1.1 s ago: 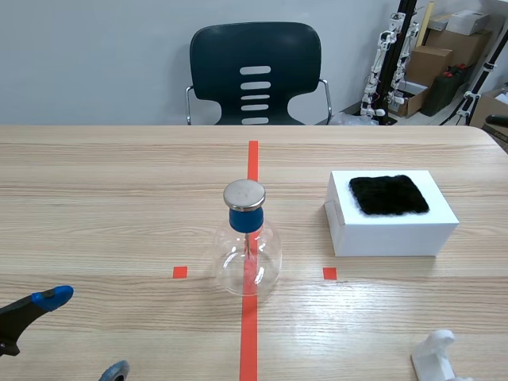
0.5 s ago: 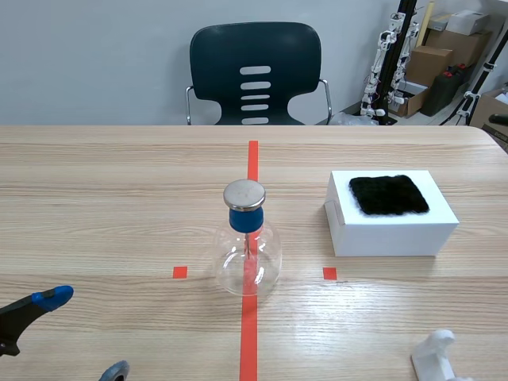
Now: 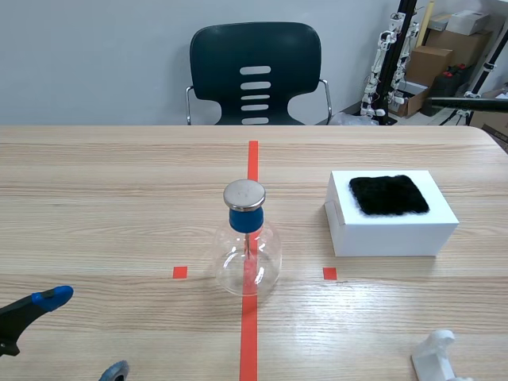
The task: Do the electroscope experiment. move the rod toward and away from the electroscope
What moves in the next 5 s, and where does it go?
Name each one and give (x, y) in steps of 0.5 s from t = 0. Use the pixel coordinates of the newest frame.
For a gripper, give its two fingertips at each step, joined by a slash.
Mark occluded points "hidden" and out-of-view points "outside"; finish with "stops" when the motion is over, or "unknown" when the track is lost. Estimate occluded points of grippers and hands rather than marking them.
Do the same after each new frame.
black rod: (470, 104) (402, 112) (363, 130) (357, 137) (389, 104) (440, 44) (458, 85) (456, 129) stops
robot's right gripper: outside outside (448, 101)/(448, 90) (449, 106)/(448, 96) (484, 93)/(487, 80) outside outside outside stops

